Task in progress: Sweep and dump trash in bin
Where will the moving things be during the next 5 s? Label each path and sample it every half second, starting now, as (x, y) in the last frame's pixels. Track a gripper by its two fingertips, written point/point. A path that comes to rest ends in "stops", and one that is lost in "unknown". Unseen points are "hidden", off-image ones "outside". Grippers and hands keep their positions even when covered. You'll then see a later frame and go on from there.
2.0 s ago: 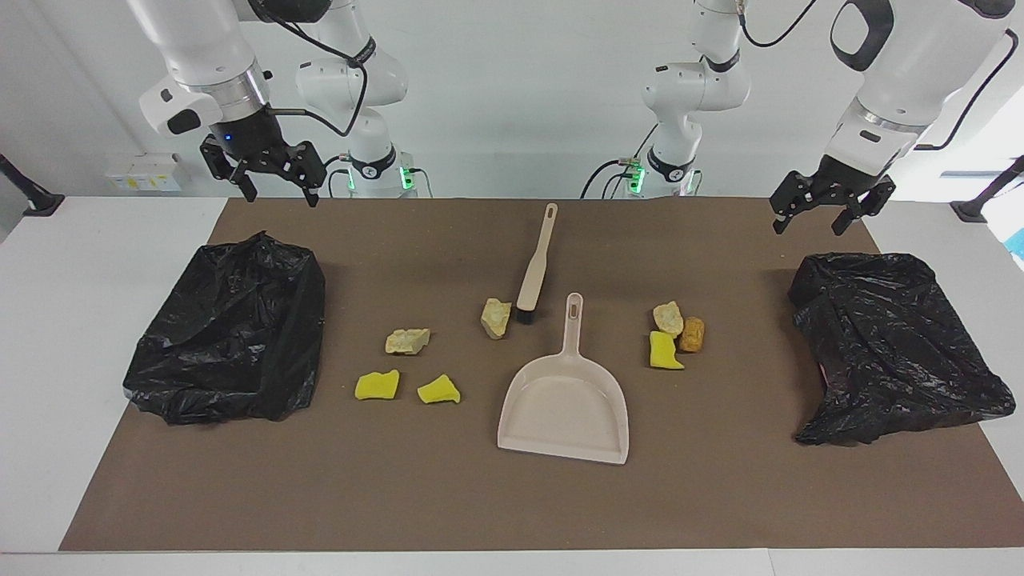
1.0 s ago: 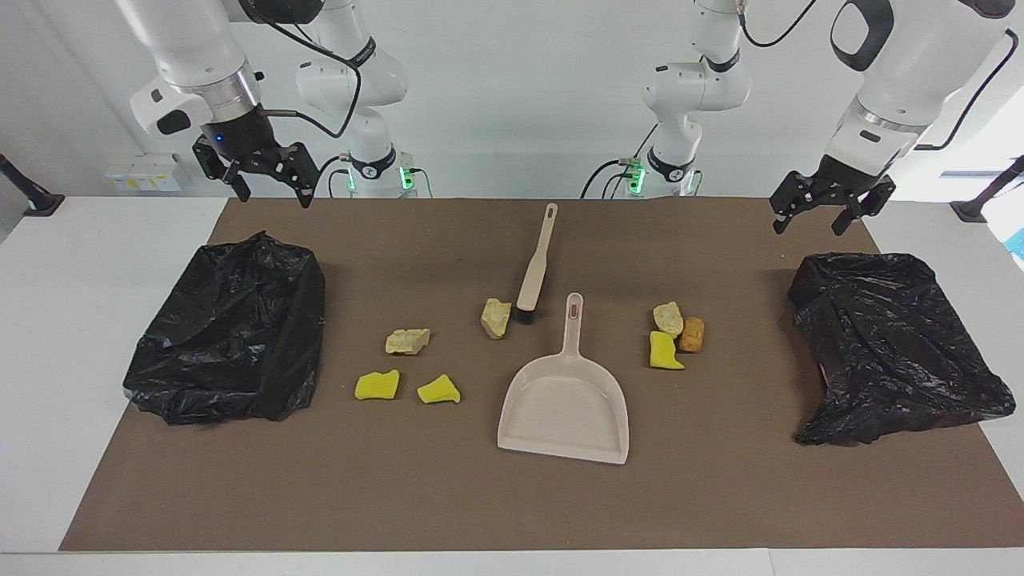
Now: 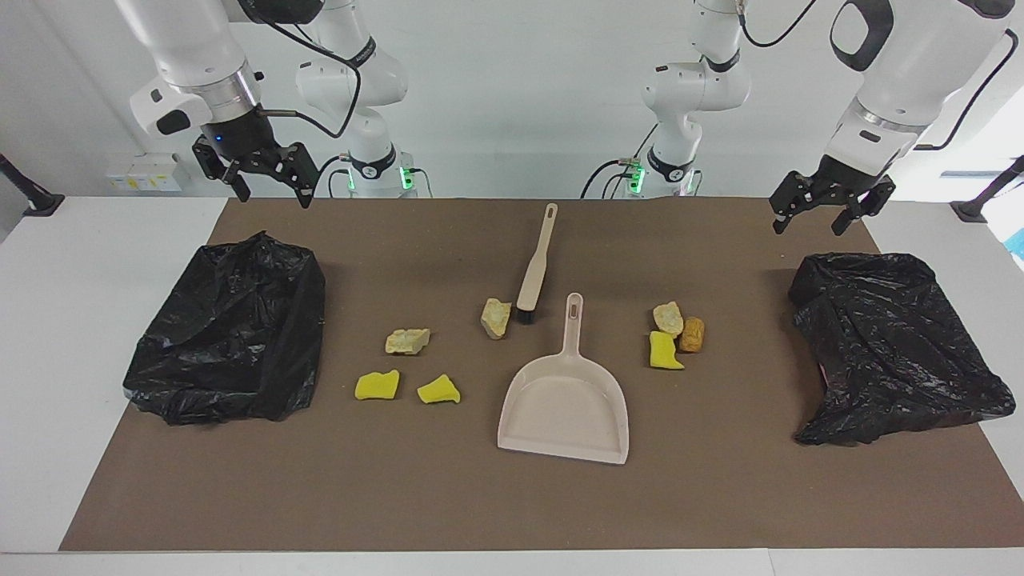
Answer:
beige dustpan: (563, 397) (563, 397) (563, 397) (563, 397) (563, 397) (563, 397) (565, 397) (574, 399) (588, 402) (573, 400) (551, 391)
beige hand brush: (536, 269) (536, 269) (536, 269) (536, 269) (536, 269) (536, 269) (536, 269) (536, 269) hidden hidden (618, 293)
robot's left gripper: (748, 227)/(804, 231) (645, 216)/(696, 227) (585, 208)/(629, 220) (540, 218)/(577, 229) (532, 227)/(568, 237) (547, 236)/(557, 239) (551, 237)/(561, 240) (553, 237)/(563, 239) (559, 239)/(569, 241) (577, 244)/(587, 246) (620, 252)/(631, 254)
robot's right gripper: (246, 198)/(303, 204) (245, 201)/(301, 207) (304, 251)/(360, 255) (423, 298)/(475, 304) (504, 342)/(552, 348) (543, 347)/(581, 349) (557, 352)/(575, 353) (557, 355)/(573, 355) (553, 355)/(568, 348) (528, 365)/(540, 355) (494, 360)/(503, 347)

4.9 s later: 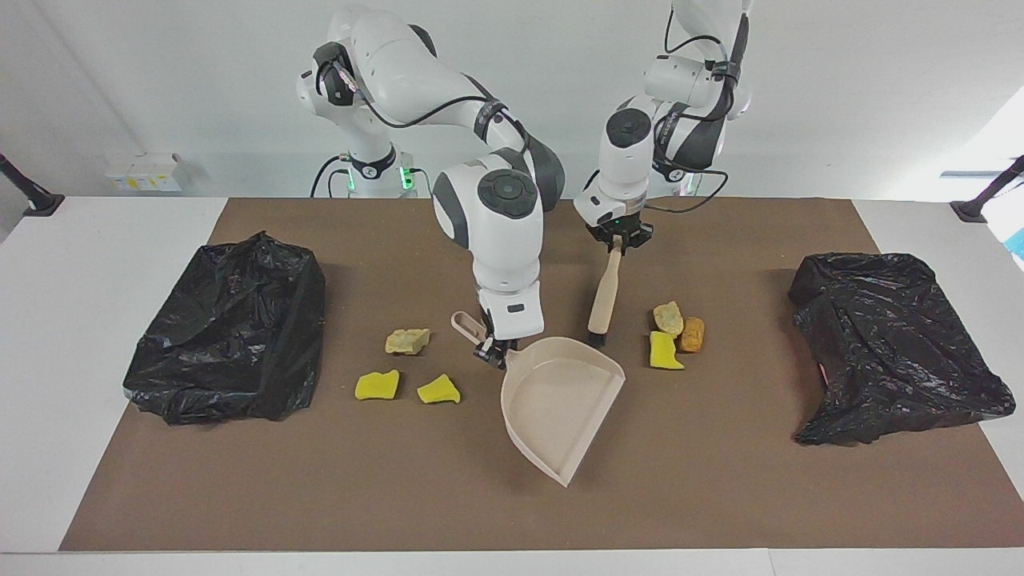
beige dustpan: (552, 397) (548, 369) (551, 350) (557, 347) (560, 347) (561, 347) (563, 347) (563, 347) (559, 354) (525, 353) (420, 325)
beige hand brush: (605, 290) (666, 304) (728, 315) (727, 318) (706, 320) (688, 315) (631, 312) (616, 322) (656, 319) (642, 294) (582, 264)
yellow sponge piece: (664, 350) (664, 350) (664, 350) (664, 350) (659, 354) (656, 355) (585, 365) (561, 367) (557, 374) (523, 372) (415, 344)
orange-brown nugget: (691, 334) (691, 334) (691, 334) (691, 334) (684, 334) (672, 332) (604, 332) (572, 341) (566, 351) (536, 348) (433, 320)
pale bread chunk: (667, 317) (667, 317) (667, 317) (667, 317) (661, 319) (648, 320) hidden (573, 325) (570, 330) (543, 326) (452, 301)
robot's left gripper: (609, 251)/(620, 253) (660, 259)/(672, 260) (722, 270)/(735, 270) (724, 272)/(736, 273) (696, 274)/(707, 275) (665, 272)/(676, 270) (616, 268)/(627, 266) (582, 274)/(594, 274) (638, 284)/(649, 281) (626, 254)/(637, 252) (558, 225)/(569, 224)
robot's right gripper: (500, 366)/(510, 353) (492, 345)/(497, 331) (502, 342)/(504, 327) (511, 346)/(510, 331) (510, 352)/(508, 338) (513, 353)/(510, 339) (514, 353)/(512, 338) (514, 353)/(512, 338) (513, 357)/(512, 343) (478, 355)/(480, 340) (371, 314)/(377, 300)

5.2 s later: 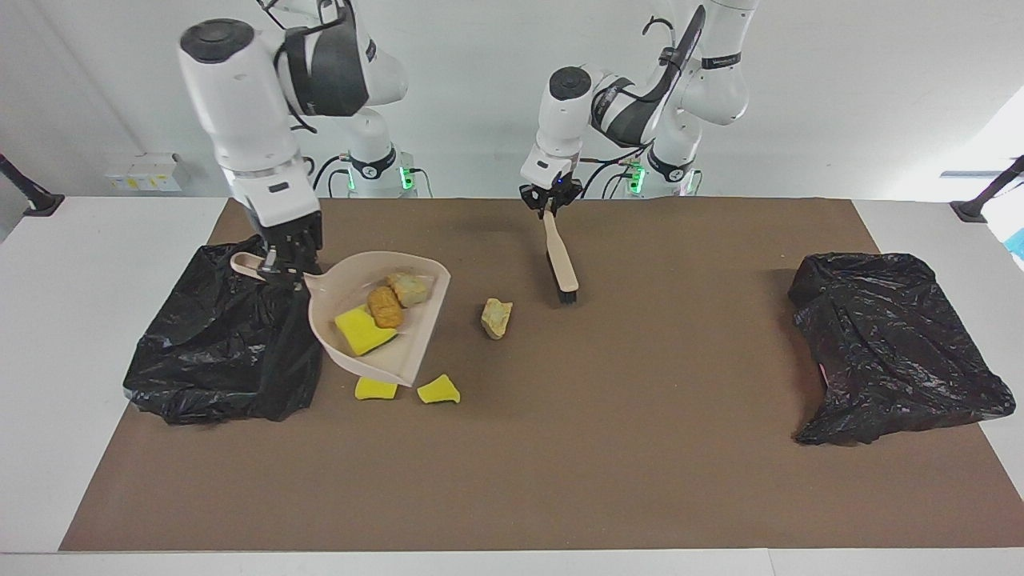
beige dustpan: (371, 310) (252, 290) (213, 268) (195, 266) (188, 278) (185, 279) (177, 268) (173, 243) (237, 261) (327, 308) (424, 353)
yellow sponge piece: (363, 330) (235, 306) (193, 283) (180, 280) (187, 296) (204, 308) (213, 309) (238, 344) (237, 354) stops
orange-brown nugget: (384, 306) (259, 285) (221, 269) (212, 268) (221, 283) (235, 292) (237, 294) (238, 294) (238, 294) hidden (238, 294)
pale bread chunk: (408, 288) (291, 268) (253, 254) (242, 253) (248, 266) (261, 274) (267, 274) (267, 274) (267, 274) hidden (267, 274)
robot's left gripper: (541, 217)/(551, 216) (533, 216)/(544, 215) (547, 238)/(582, 228) (620, 274)/(659, 264) (703, 264)/(749, 258) (765, 245)/(814, 243) (783, 235)/(836, 237) stops
robot's right gripper: (306, 296)/(315, 282) (186, 263)/(201, 250) (154, 234)/(168, 223) (133, 226)/(148, 215) (136, 246)/(150, 234) (131, 246)/(141, 233) (135, 231)/(144, 217) (125, 198)/(135, 185) (189, 209)/(206, 200) (299, 252)/(317, 247) (409, 306)/(427, 304)

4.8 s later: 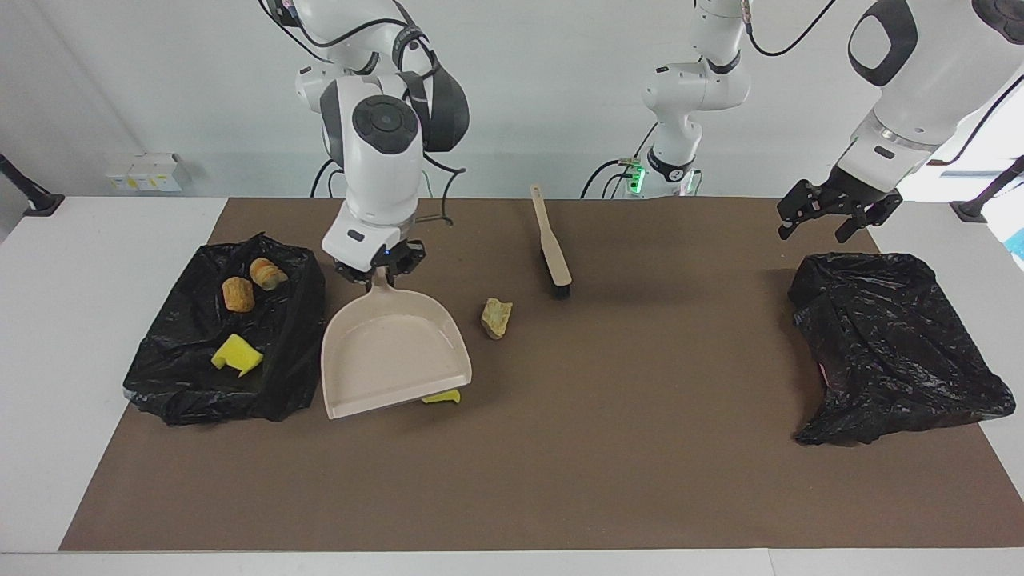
beige dustpan: (390, 342) (483, 372) (555, 387) (564, 384) (571, 386) stops
robot's left gripper: (785, 235)/(838, 237) (785, 235)/(838, 237) (785, 235)/(838, 237) (785, 235)/(838, 237) (770, 234)/(824, 238) (736, 254)/(792, 262) (681, 310)/(733, 315) (611, 346)/(659, 345) (590, 339)/(637, 337) (545, 328)/(589, 327) (550, 322)/(588, 321)
robot's right gripper: (371, 288)/(389, 285) (489, 332)/(505, 332) (548, 335)/(564, 335) (550, 335)/(566, 335) (555, 337)/(571, 335) (551, 336)/(576, 334) (535, 329)/(579, 325) (525, 263)/(570, 259) (522, 224)/(561, 219) stops

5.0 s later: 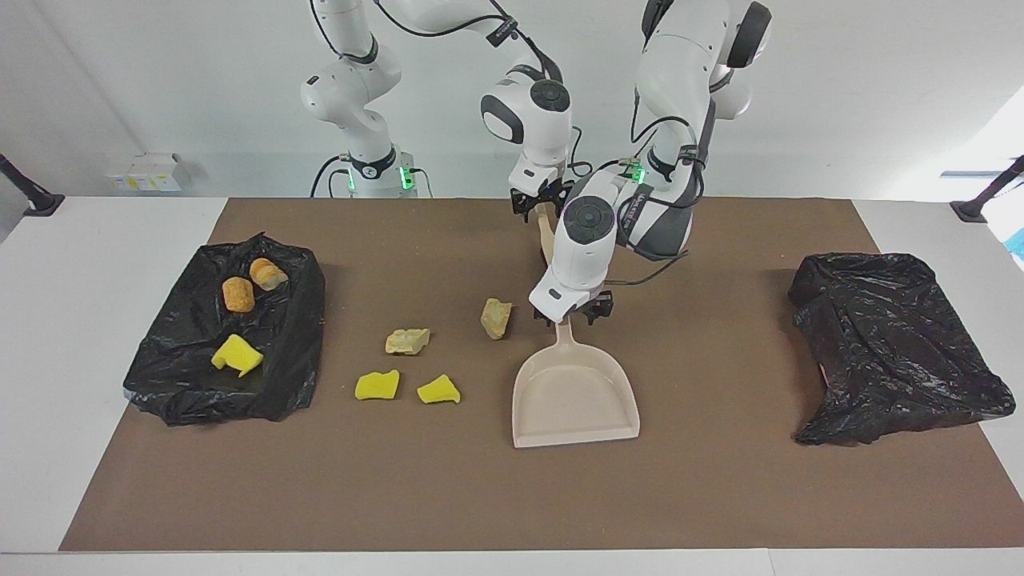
beige dustpan: (573, 387) (577, 389) (599, 395) (626, 389) (614, 348) (589, 313) (559, 301) (554, 302) (553, 306) (565, 318) (568, 326)
beige hand brush: (552, 246) (553, 246) (548, 248) (500, 261) (412, 303) (355, 337) (379, 347) (461, 323) (506, 302) (515, 302) (470, 339)
pale bread chunk: (496, 317) (496, 317) (496, 317) (496, 317) (496, 317) (496, 317) (496, 317) (520, 305) (549, 296) (570, 303) (574, 310)
oblong pale bread chunk: (408, 341) (408, 341) (408, 341) (408, 341) (408, 341) (408, 341) (423, 337) (484, 315) (530, 300) (548, 308) (551, 316)
yellow sponge piece: (378, 386) (378, 386) (378, 386) (378, 386) (378, 386) (378, 386) (409, 377) (489, 350) (540, 330) (562, 335) (566, 344)
yellow sponge wedge: (438, 390) (438, 390) (438, 390) (438, 390) (438, 390) (438, 390) (448, 391) (470, 392) stops
robot's left gripper: (550, 323)/(589, 322) (561, 320)/(575, 319) (600, 325)/(616, 327) (658, 319)/(673, 325) (684, 301)/(696, 312) (642, 268)/(648, 279) (609, 258)/(617, 267) (608, 258)/(616, 267) (605, 266)/(612, 276) (620, 279)/(628, 289) (629, 291)/(637, 302)
robot's right gripper: (527, 221)/(556, 216) (536, 217)/(553, 214) (538, 218)/(548, 215) (497, 214)/(508, 214) (424, 247)/(436, 249) (352, 291)/(364, 293) (377, 302)/(389, 303) (454, 280)/(465, 278) (491, 258)/(502, 255) (493, 262)/(504, 258) (452, 290)/(463, 288)

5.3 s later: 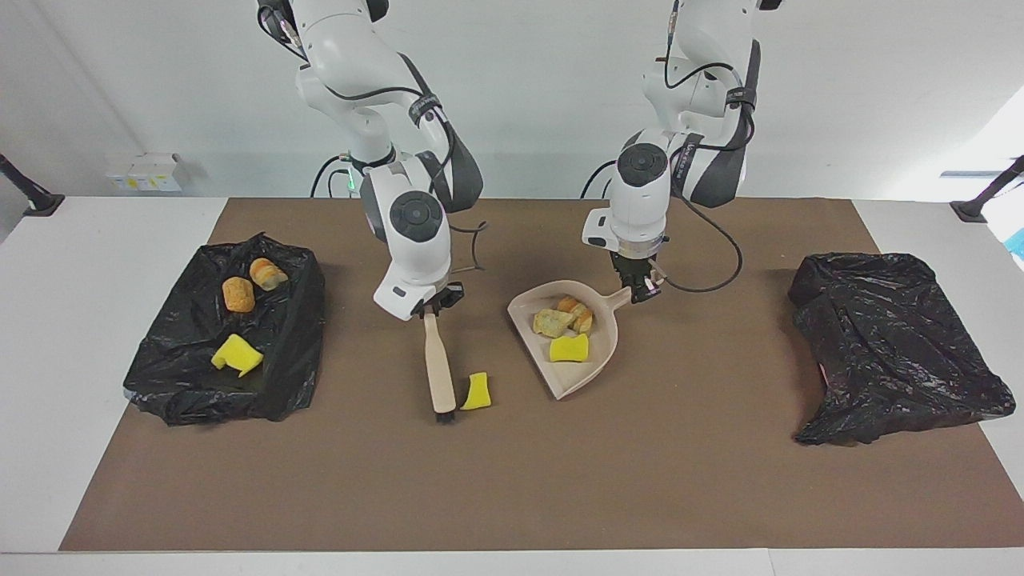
beige dustpan: (570, 331) (567, 332) (563, 334) (587, 341) (634, 344) (720, 330) (825, 307) (907, 291) (946, 290) (966, 287) (982, 285)
beige hand brush: (438, 365) (477, 357) (533, 328) (538, 313) (551, 291) (558, 266) (558, 240) (565, 242) (564, 246) (566, 255) (568, 262)
pale bread chunk: (576, 314) (575, 315) (573, 318) (594, 326) (642, 330) (728, 317) (831, 296) (913, 279) (942, 279) (923, 290) (909, 298)
oblong pale bread chunk: (552, 322) (552, 321) (552, 320) (571, 328) (616, 330) (700, 314) (801, 289) (878, 274) (904, 281) (894, 295) (886, 306)
yellow sponge piece: (568, 349) (575, 350) (587, 352) (607, 363) (657, 372) (746, 359) (852, 337) (935, 319) (964, 320) (951, 327) (941, 333)
yellow sponge wedge: (477, 392) (509, 378) (567, 353) (580, 362) (623, 368) (710, 352) (815, 326) (894, 306) (914, 309) (891, 318) (874, 325)
robot's left gripper: (628, 291)/(636, 301) (626, 291)/(634, 302) (622, 296)/(629, 306) (641, 306)/(648, 317) (688, 315)/(697, 327) (794, 297)/(805, 311) (904, 276)/(916, 289) (994, 254)/(1008, 267) outside outside outside
robot's right gripper: (423, 315)/(435, 313) (463, 313)/(474, 310) (512, 282)/(522, 278) (512, 270)/(523, 266) (527, 256)/(539, 253) (547, 220)/(559, 220) (549, 203)/(560, 202) (556, 208)/(566, 208) (556, 210)/(566, 210) (562, 217)/(573, 217) (561, 220)/(581, 221)

